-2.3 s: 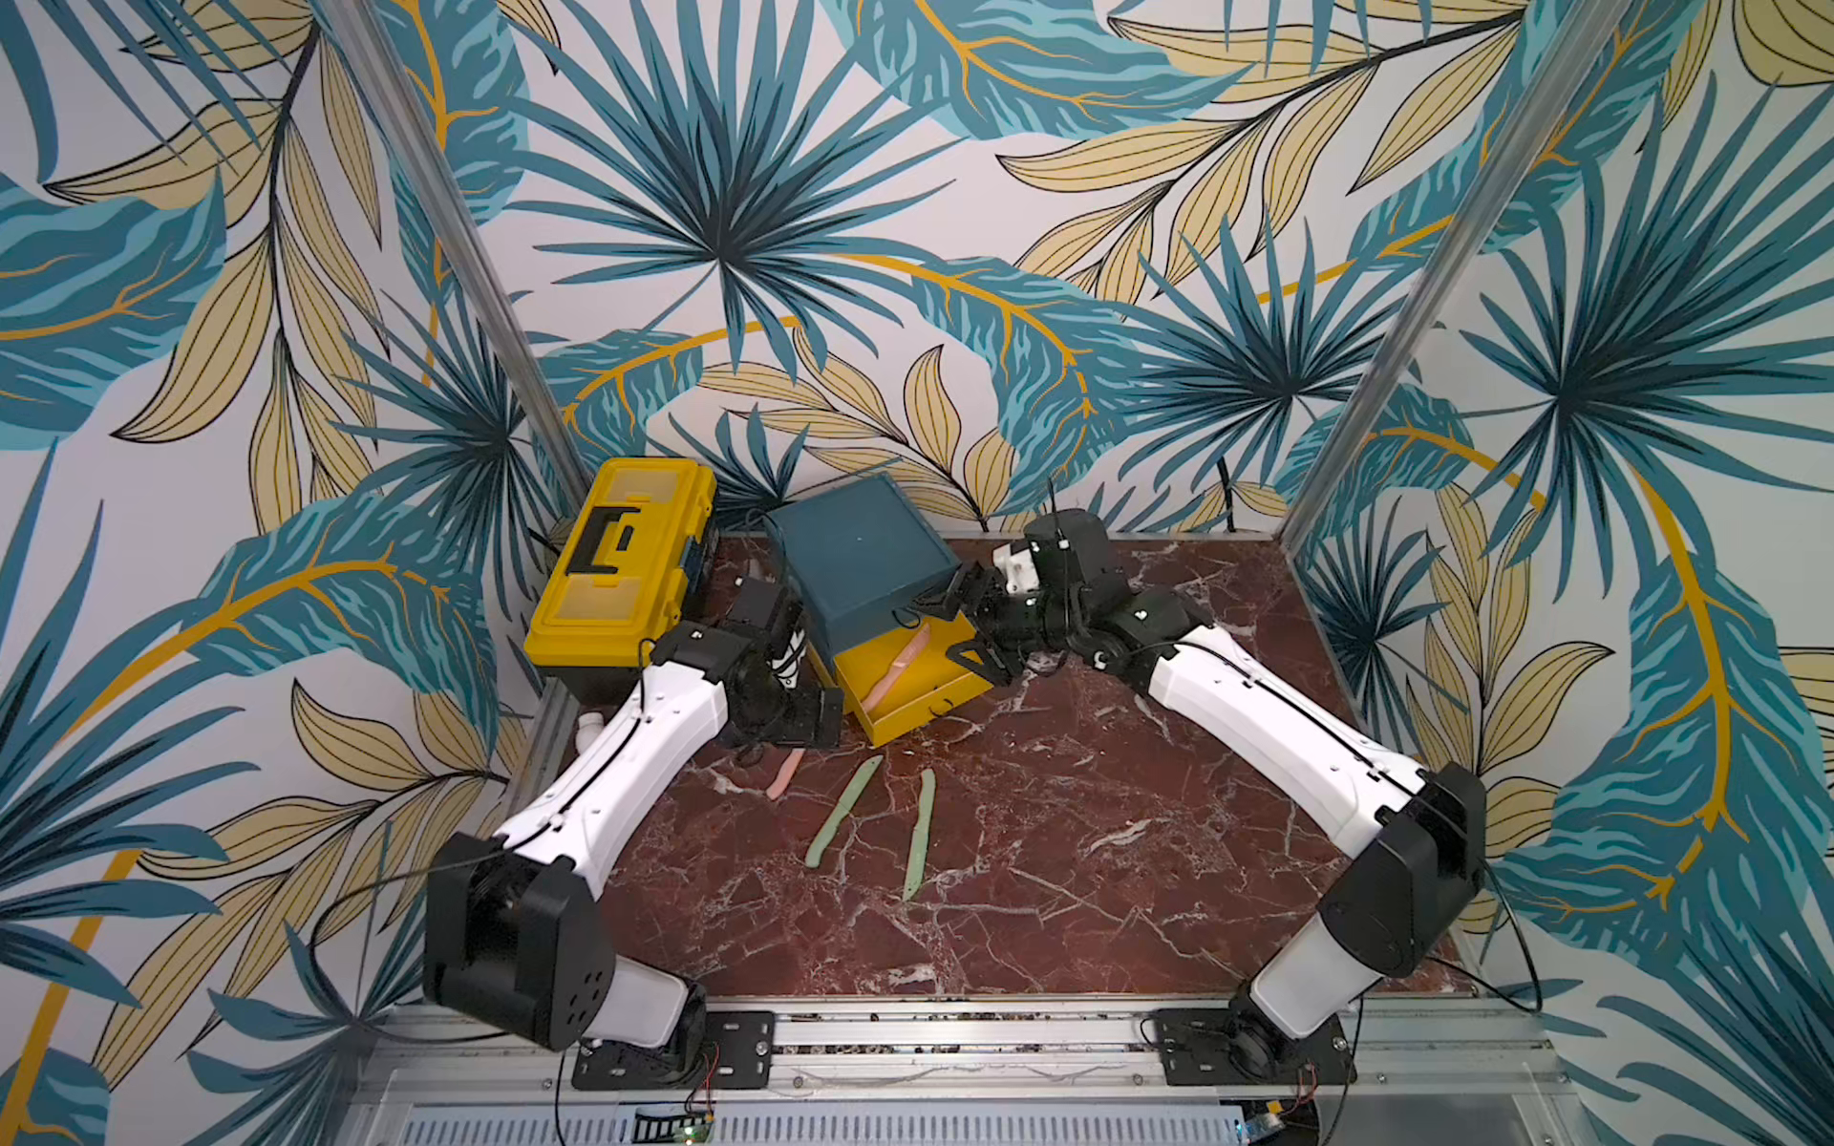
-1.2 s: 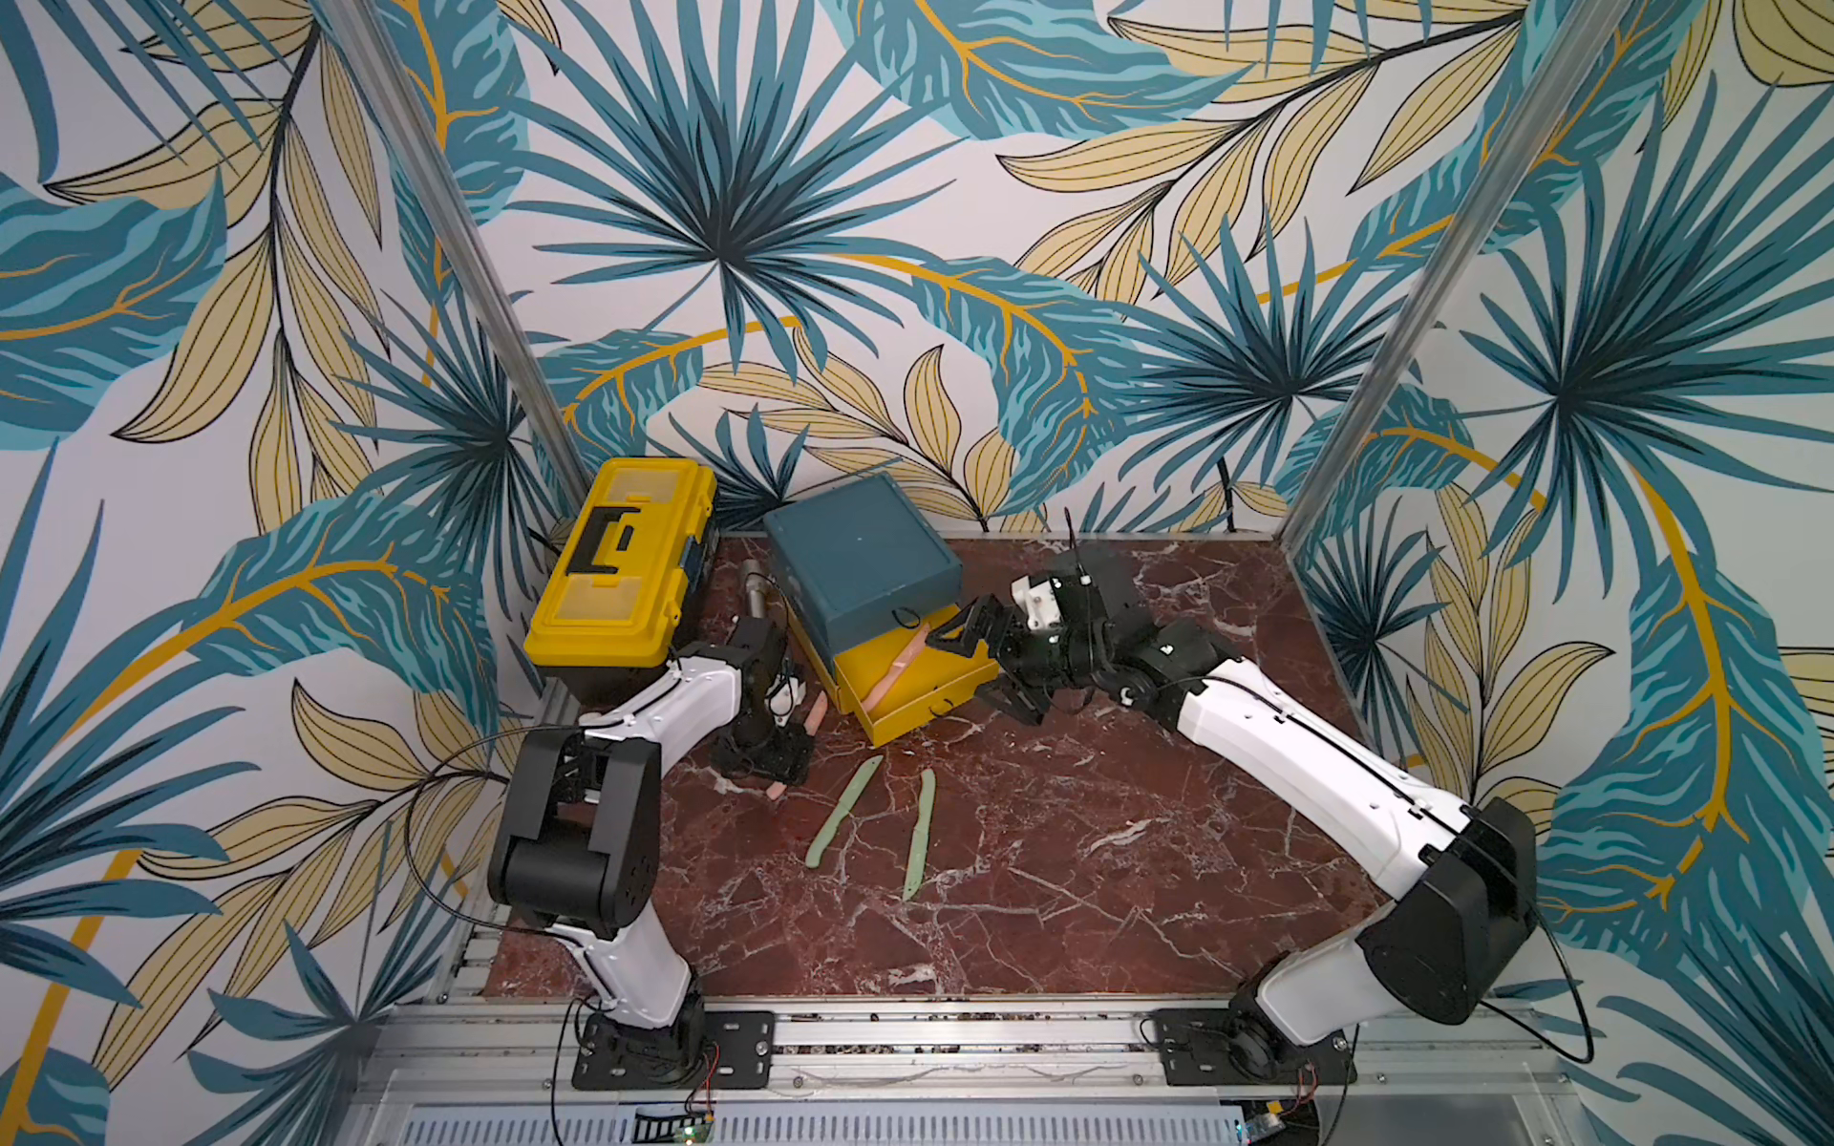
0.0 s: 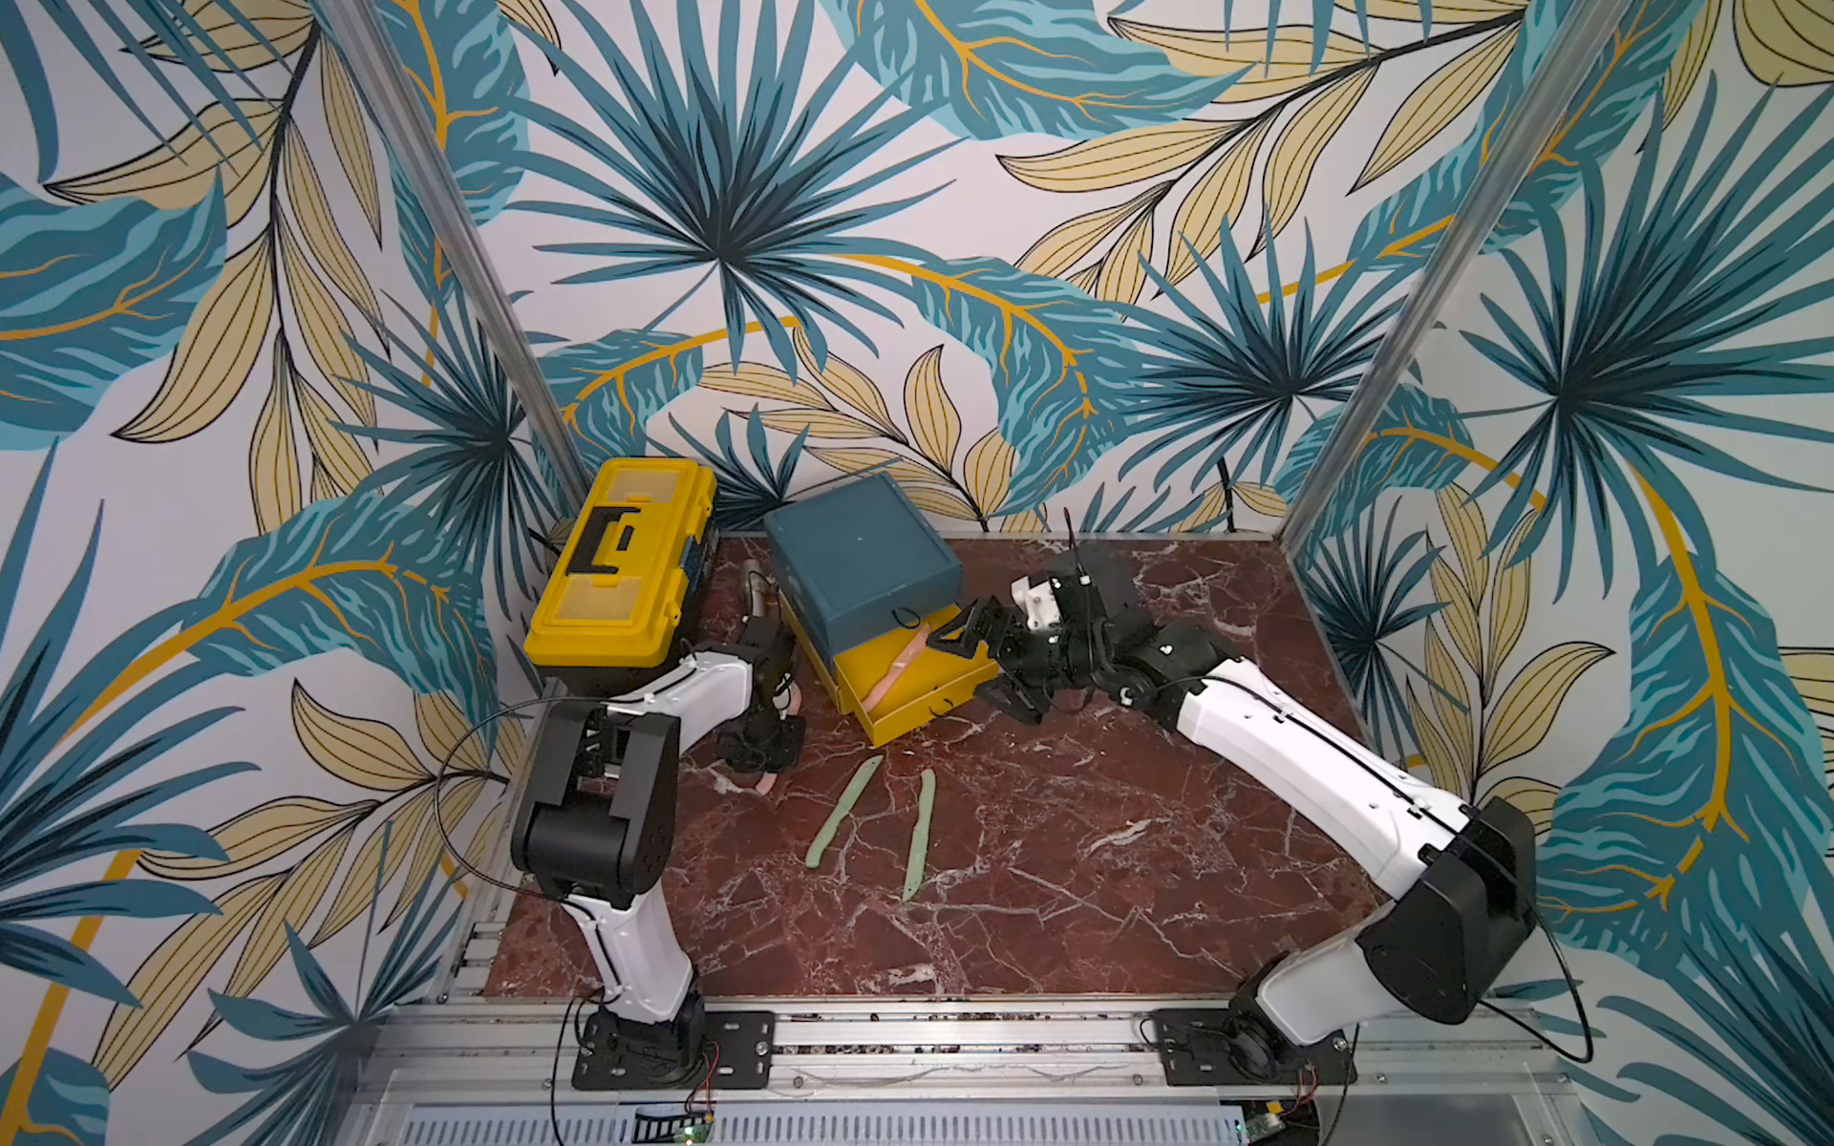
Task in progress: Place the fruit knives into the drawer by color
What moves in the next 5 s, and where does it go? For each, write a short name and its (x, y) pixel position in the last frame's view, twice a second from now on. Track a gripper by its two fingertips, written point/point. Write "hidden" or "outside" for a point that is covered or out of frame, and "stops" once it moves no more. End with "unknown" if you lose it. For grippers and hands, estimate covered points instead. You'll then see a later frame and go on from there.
pink fruit knife: (782, 745) (784, 794) (785, 811) (785, 811) (785, 811) (785, 811) (785, 811) (791, 811) (794, 811) (784, 790) (793, 762)
left gripper: (768, 753)/(782, 759) (774, 796)/(791, 800) (772, 802)/(807, 805) (771, 795)/(816, 798) (771, 798)/(814, 801) (775, 807)/(802, 810) (778, 811)/(795, 814) (782, 808)/(797, 811) (785, 808)/(799, 811) (777, 787)/(791, 790) (788, 757)/(802, 762)
right gripper: (928, 639)/(974, 690) (928, 639)/(974, 690) (933, 674)/(979, 719) (936, 733)/(982, 769) (935, 747)/(981, 782) (932, 750)/(980, 784) (929, 752)/(978, 787) stops

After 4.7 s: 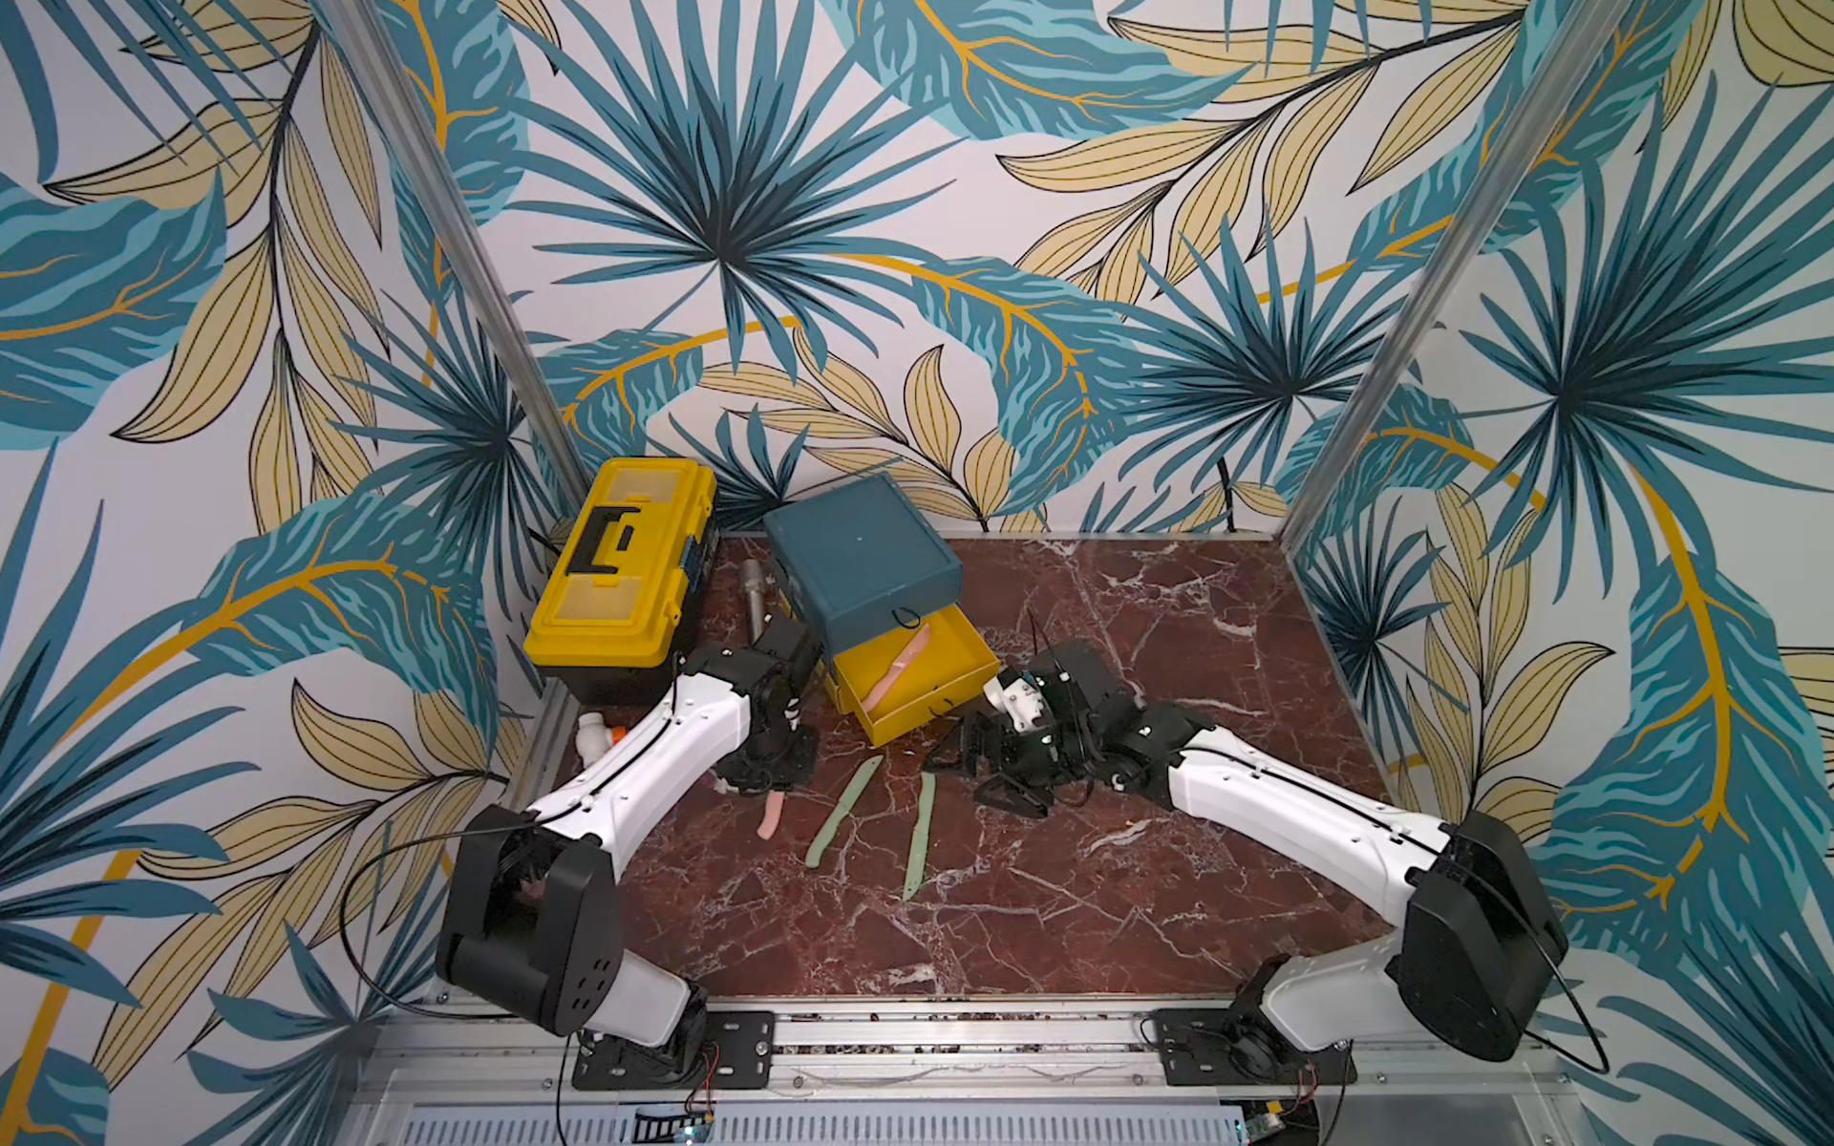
pink fruit knife: (779, 782) (802, 748) (877, 691) (901, 674) (912, 672) (920, 673) hidden hidden hidden hidden hidden
yellow drawer with loop handle: (906, 668) (906, 668) (906, 668) (906, 668) (906, 668) (906, 668) (878, 637) stops
left gripper: (774, 779)/(788, 782) (797, 742)/(811, 748) (873, 685)/(887, 696) (895, 668)/(914, 682) (873, 619)/(892, 629) (840, 562)/(857, 567) stops
right gripper: (923, 765)/(974, 796) (923, 759)/(974, 791) (947, 739)/(991, 773) (970, 727)/(1003, 759) (965, 712)/(988, 736) (954, 696)/(966, 711) (916, 638)/(928, 652) (910, 640)/(922, 657) (916, 659)/(935, 692) (908, 668)/(925, 696) (903, 674)/(915, 689)

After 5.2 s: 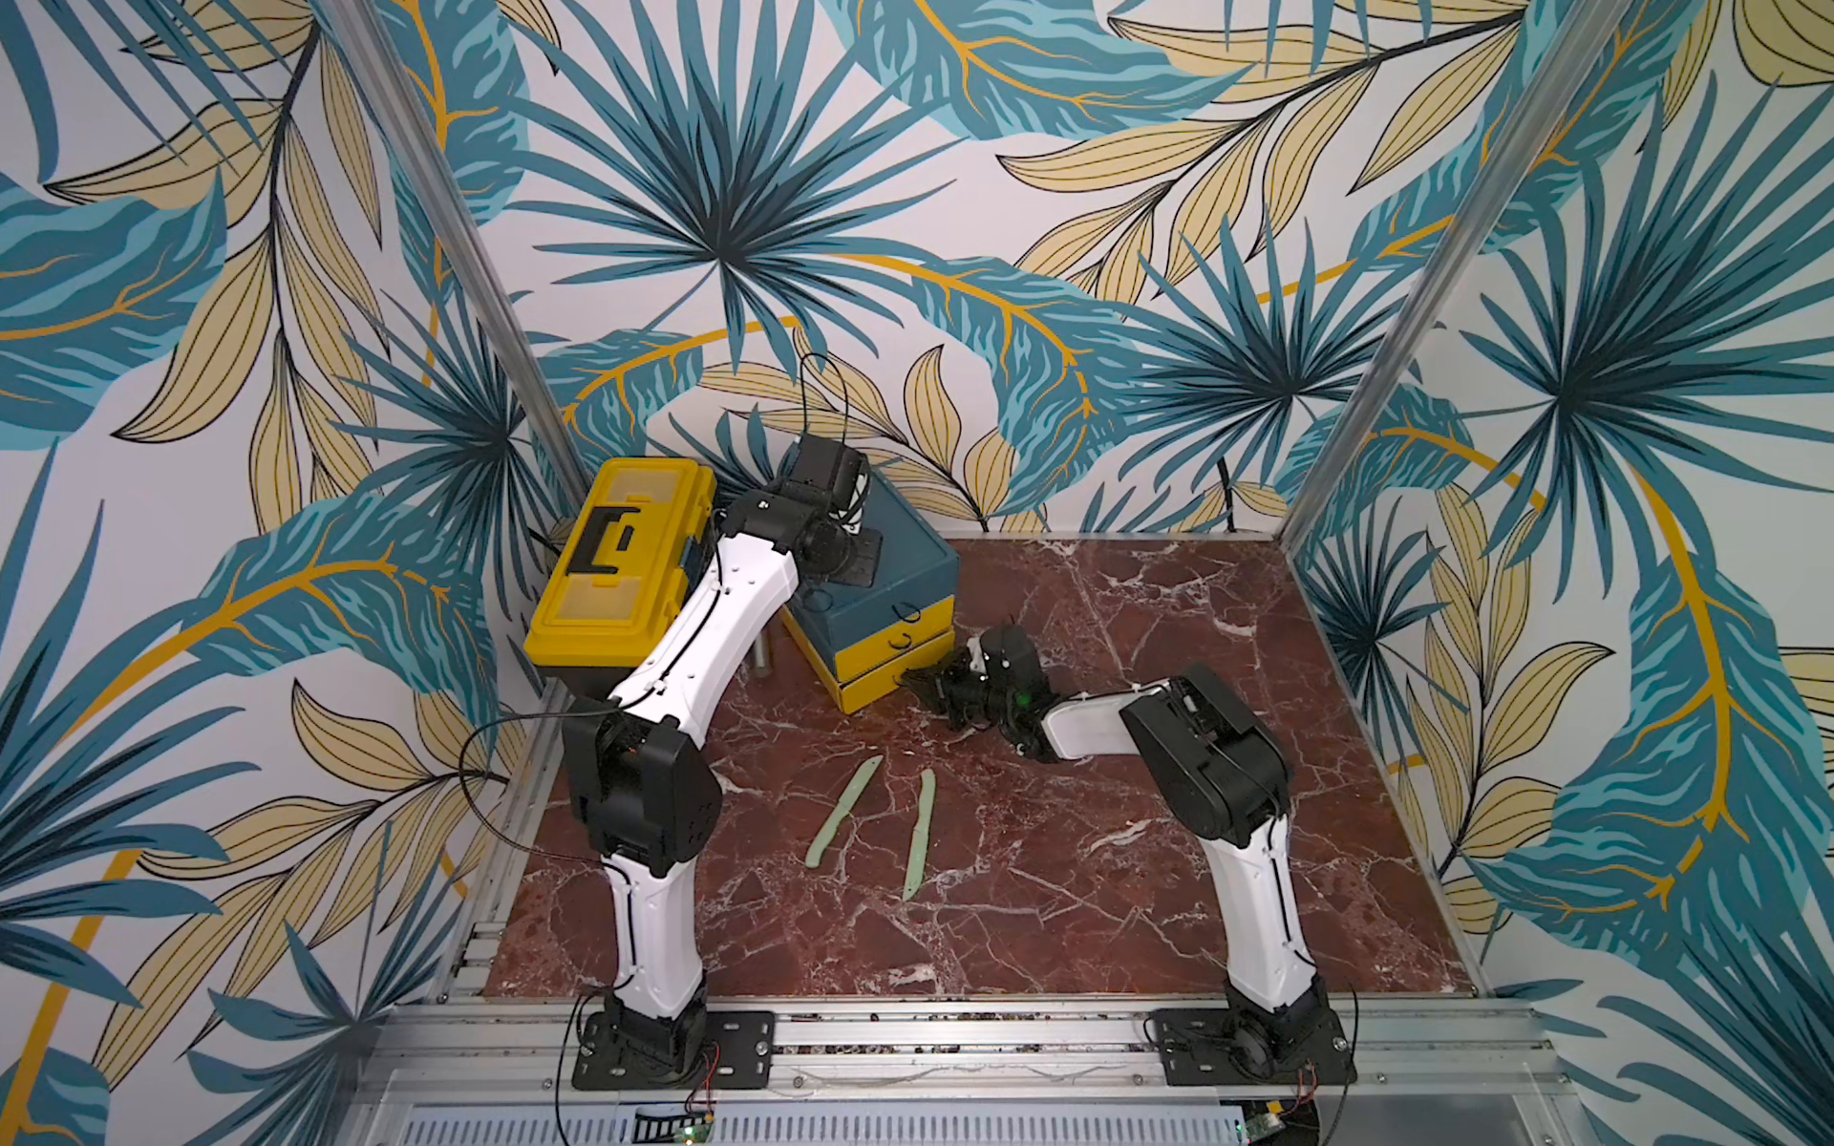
green fruit knife: (920, 834) (920, 834) (920, 834) (920, 834) (920, 834) (922, 834) (971, 846) (1015, 857) (1017, 859) (1028, 842) (1026, 810)
yellow drawer with loop handle: (877, 659) (899, 681) (914, 696) stops
left gripper: (834, 570)/(851, 573) (832, 572)/(849, 575) (836, 576)/(855, 580) (813, 632)/(833, 640) (795, 727)/(807, 744) (789, 790)/(795, 813) (817, 803)/(822, 826) (857, 809)/(862, 832) (900, 802)/(903, 825) (907, 793)/(908, 816) (912, 776)/(912, 799)
right gripper: (906, 676)/(914, 685) (933, 700)/(942, 712) (954, 711)/(973, 737) (939, 748)/(959, 781) (919, 788)/(942, 804) (914, 809)/(937, 813) (964, 823)/(981, 824) (1006, 834)/(1024, 834) (1009, 837)/(1026, 837) (1021, 819)/(1038, 820) (1022, 787)/(1038, 791)

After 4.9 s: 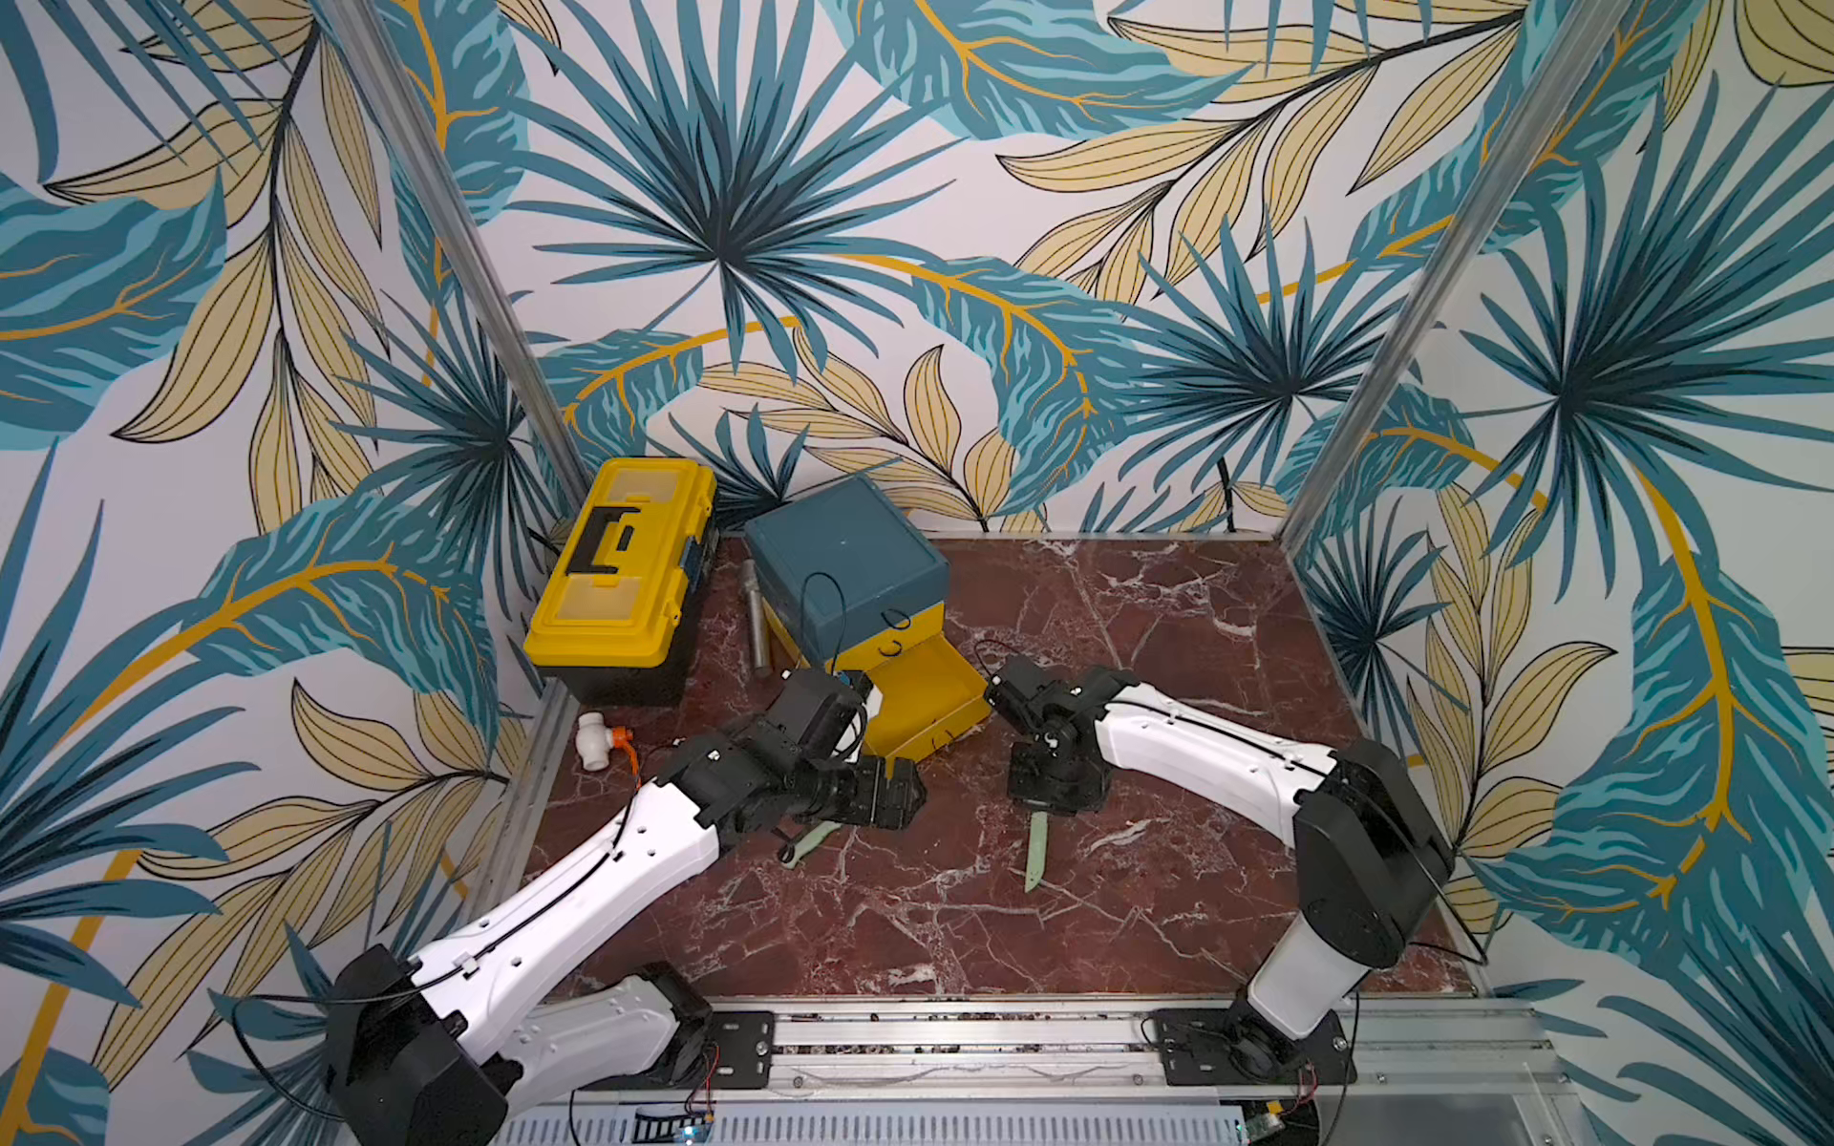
green fruit knife: (1040, 822) (969, 759) (921, 702) stops
left gripper: (914, 782)/(914, 805) (906, 751)/(906, 774) (878, 676)/(877, 699) (865, 718)/(868, 743) (833, 772)/(860, 795) (806, 825)/(837, 851) (810, 823)/(843, 851) (823, 815)/(844, 835) (830, 817)/(843, 829) (828, 814)/(840, 825) (822, 805)/(833, 817)
right gripper: (1035, 799)/(1052, 802) (974, 736)/(986, 748) (920, 674)/(937, 692) (907, 653)/(944, 695) (936, 689)/(975, 725) (933, 696)/(977, 728) (930, 695)/(975, 727) (939, 690)/(980, 725) (943, 692)/(984, 726) stops

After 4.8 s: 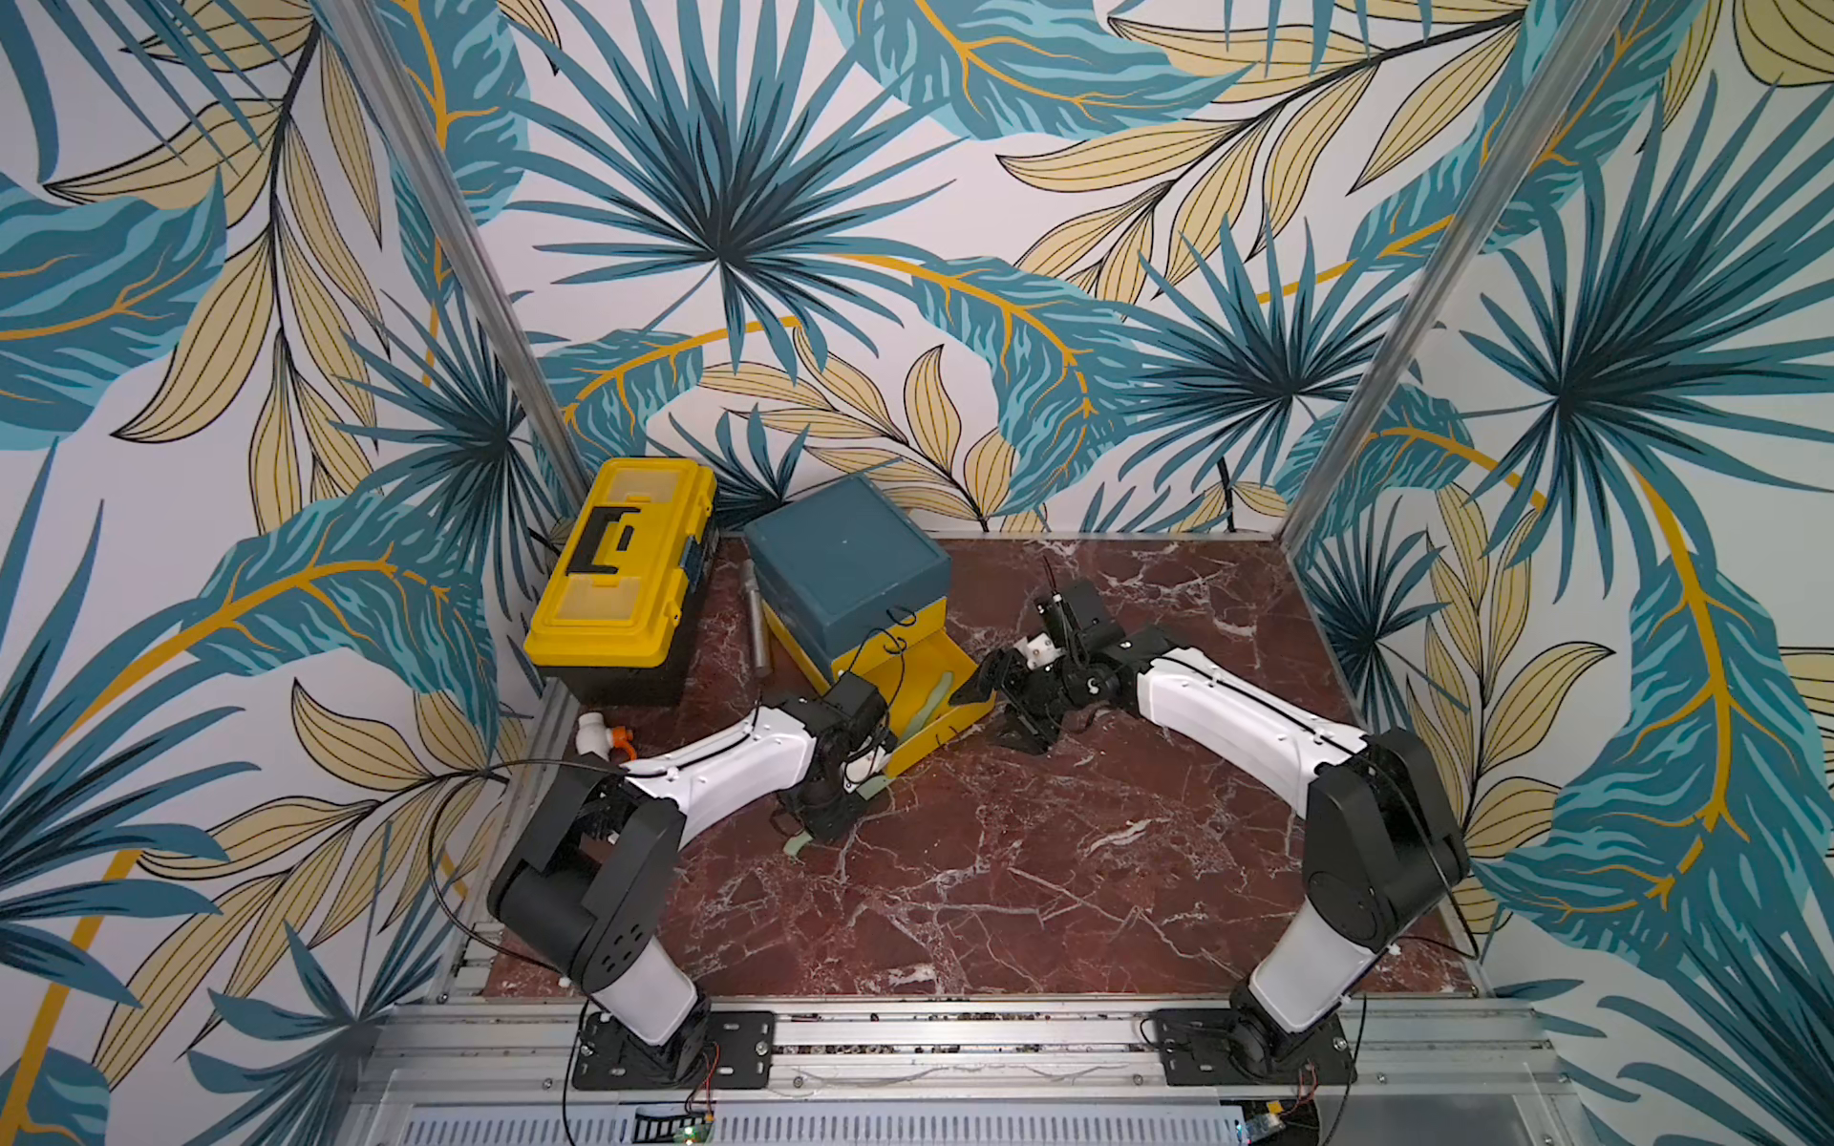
green fruit knife: (837, 811) (825, 799) (828, 772) (885, 719) (914, 699) (917, 711) (920, 713) (920, 713) hidden hidden hidden
yellow drawer with loop handle: (911, 702) (911, 702) (911, 702) (911, 702) (911, 702) (911, 702) (911, 702) (911, 702) (884, 675) (865, 659) (865, 659)
left gripper: (825, 811)/(837, 822) (816, 797)/(828, 809) (819, 771)/(831, 782) (874, 719)/(885, 731) (906, 699)/(917, 711) (917, 679)/(946, 702) (865, 562)/(894, 576) (854, 559)/(880, 570) (848, 563)/(874, 574) (841, 571)/(867, 582) (819, 621)/(846, 631)
right gripper: (949, 699)/(989, 733) (953, 704)/(993, 738) (954, 703)/(994, 739) (954, 699)/(994, 736) (960, 708)/(997, 745) (974, 725)/(1003, 753) (986, 722)/(1000, 742) (980, 719)/(991, 736) (945, 678)/(956, 693) (923, 642)/(939, 664) (956, 619)/(987, 655)

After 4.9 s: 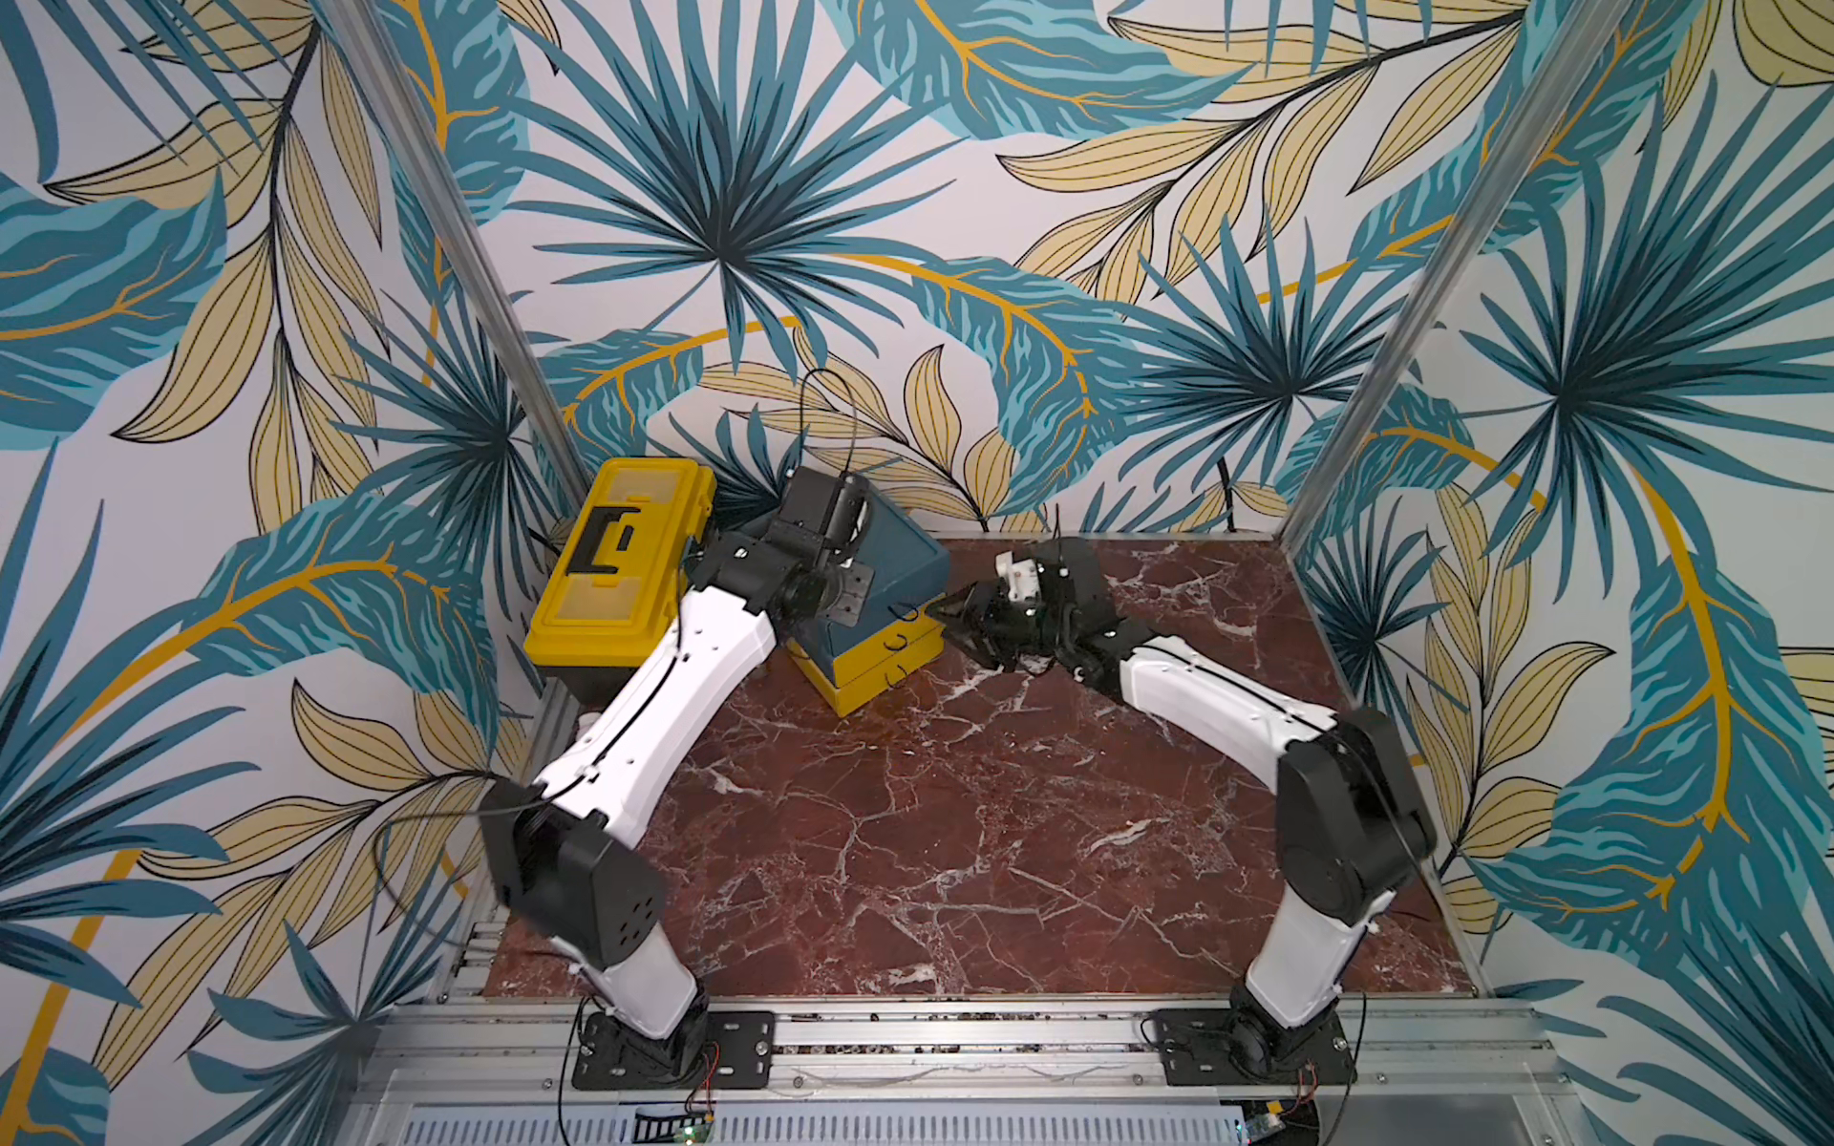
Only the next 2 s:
left gripper: (834, 596)/(860, 607) (761, 720)/(790, 725) (732, 737)/(758, 742) (732, 716)/(758, 722) (734, 711)/(759, 716)
right gripper: (926, 607)/(957, 647) (1079, 664)/(1109, 686) (1139, 704)/(1160, 728) stops

